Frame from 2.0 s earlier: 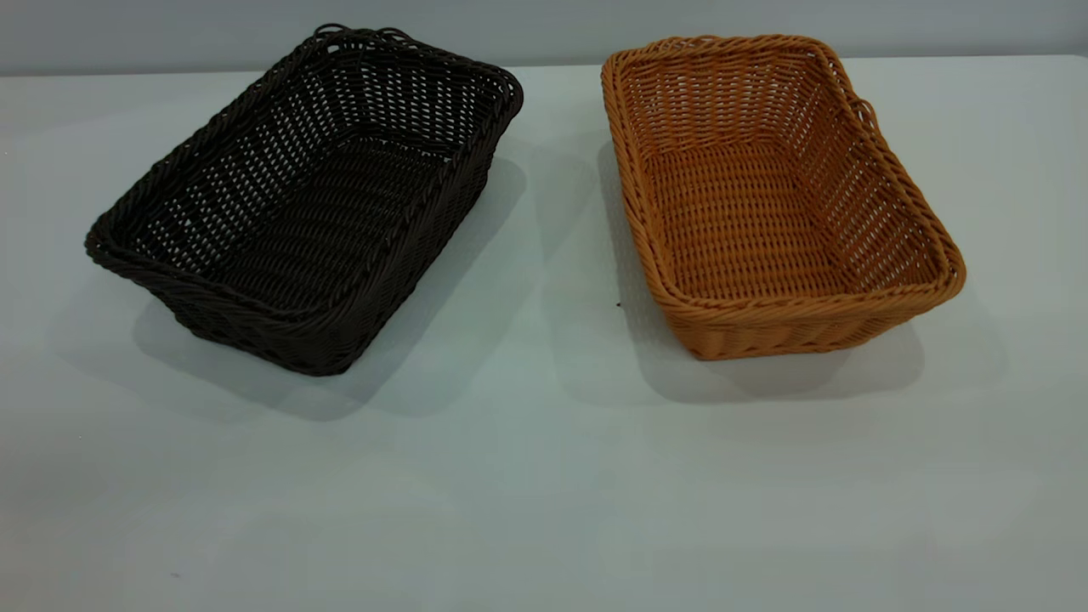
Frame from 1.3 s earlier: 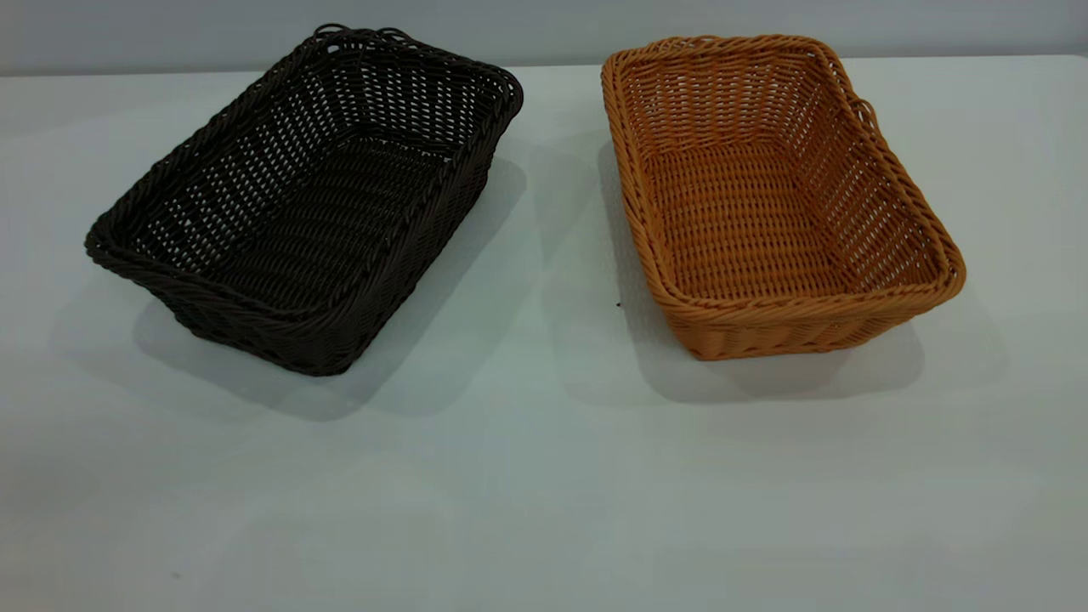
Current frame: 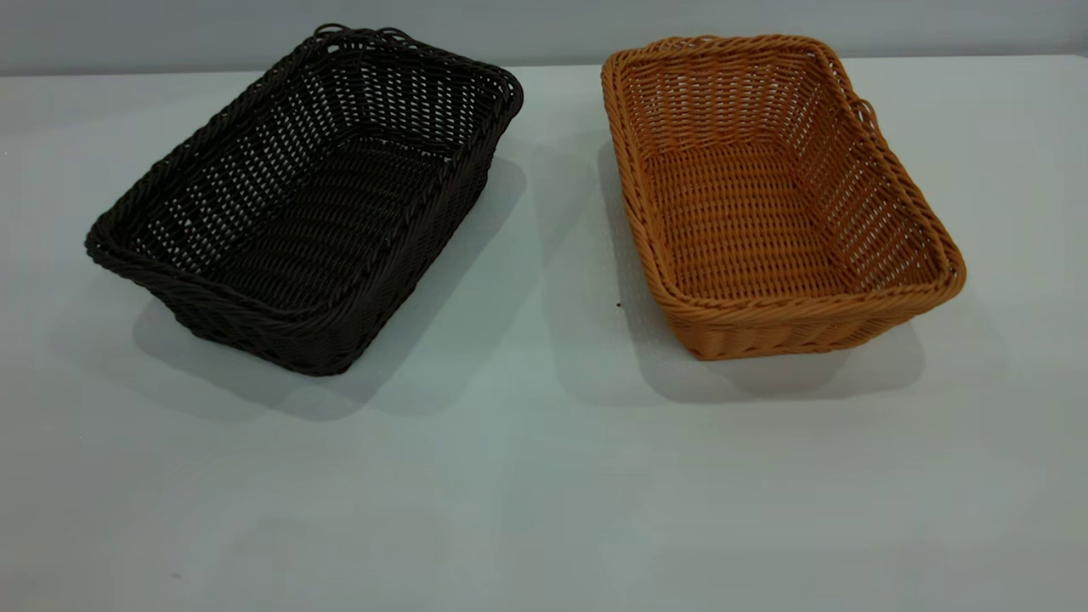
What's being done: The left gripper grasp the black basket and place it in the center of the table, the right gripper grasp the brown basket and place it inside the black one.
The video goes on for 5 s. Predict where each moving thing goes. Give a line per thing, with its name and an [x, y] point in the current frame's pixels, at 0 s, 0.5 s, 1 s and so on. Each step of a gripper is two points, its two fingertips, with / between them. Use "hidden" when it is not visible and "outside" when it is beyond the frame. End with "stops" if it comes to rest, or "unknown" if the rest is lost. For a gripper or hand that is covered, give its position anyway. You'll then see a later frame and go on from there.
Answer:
black wicker basket: [308, 201] [308, 201] [308, 201] [308, 201] [308, 201] [295, 167] [283, 133] [280, 123] [279, 119] [281, 132] [346, 178]
brown wicker basket: [775, 197] [775, 197] [775, 197] [775, 197] [775, 197] [775, 197] [775, 197] [775, 197] [722, 184] [775, 91] [836, 31]
robot's left gripper: outside outside outside [130, 51]/[189, 63] [229, 162]/[275, 175] [254, 153]/[262, 155] [217, 50]/[226, 53] [216, 51]/[225, 54] [217, 49]/[226, 51] [217, 48]/[225, 52] [380, 102]/[384, 109]
robot's right gripper: outside outside outside outside outside outside [868, 188]/[938, 251] [743, 269]/[797, 334] [749, 296]/[773, 328] [860, 243]/[865, 250] [952, 22]/[956, 30]

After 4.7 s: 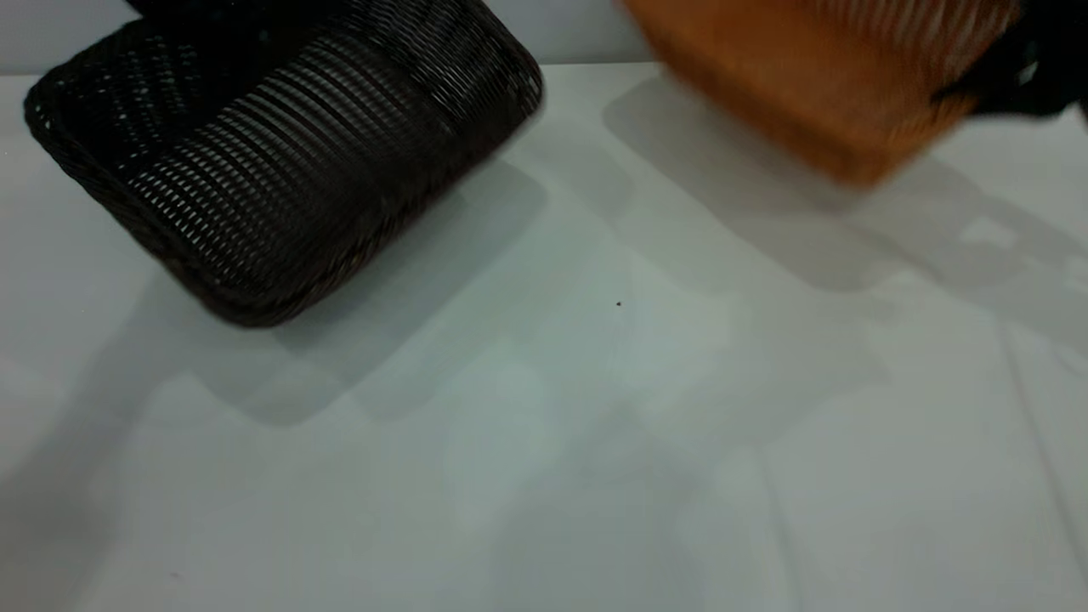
black wicker basket: [282, 139] [395, 208] [508, 278] [538, 285] [537, 281] [536, 282] [536, 282] [536, 282] [543, 282] [556, 281] [563, 277]
brown wicker basket: [819, 41] [848, 24] [877, 7] [882, 3] [840, 13] [698, 61] [541, 133] [513, 187] [546, 217] [564, 223] [569, 224]
robot's left gripper: [245, 53]/[252, 58] [465, 157]/[467, 166] [556, 188]/[556, 197] [565, 177]/[562, 219] [498, 44]/[528, 94] outside outside outside outside outside outside
robot's right gripper: [928, 102]/[932, 109] [993, 7]/[996, 15] [1022, 21]/[1026, 28] [1016, 20]/[1020, 27] [997, 17]/[1001, 24] [869, 89]/[874, 97] [736, 156]/[743, 162] [741, 224]/[748, 229] [759, 244]/[768, 250] [780, 233]/[812, 242] [769, 182]/[822, 194]

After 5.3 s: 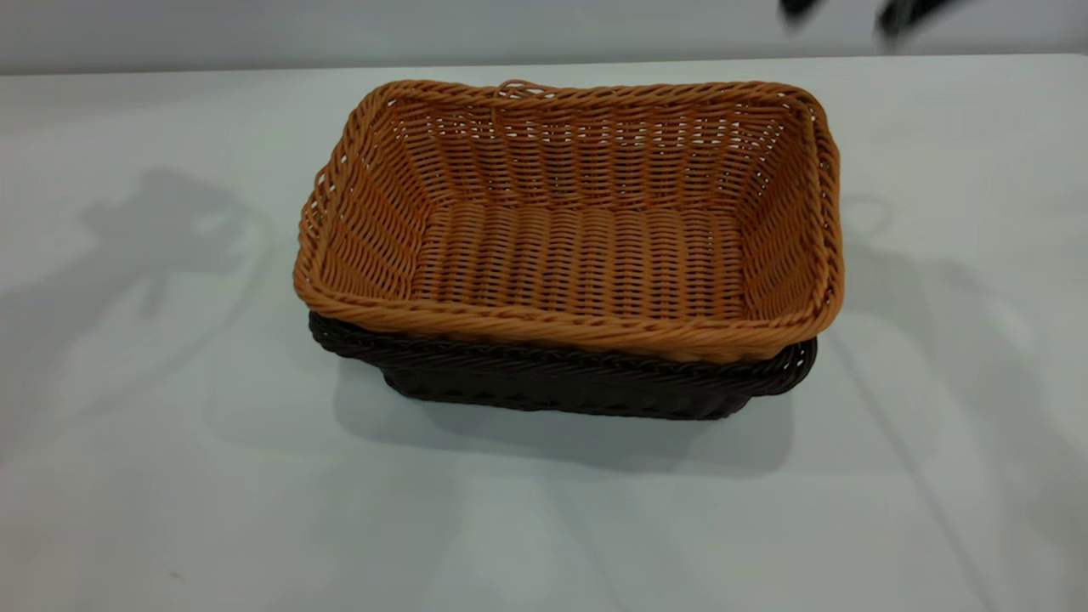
robot's right gripper: [788, 23]/[858, 40] outside outside outside outside outside outside outside outside outside outside

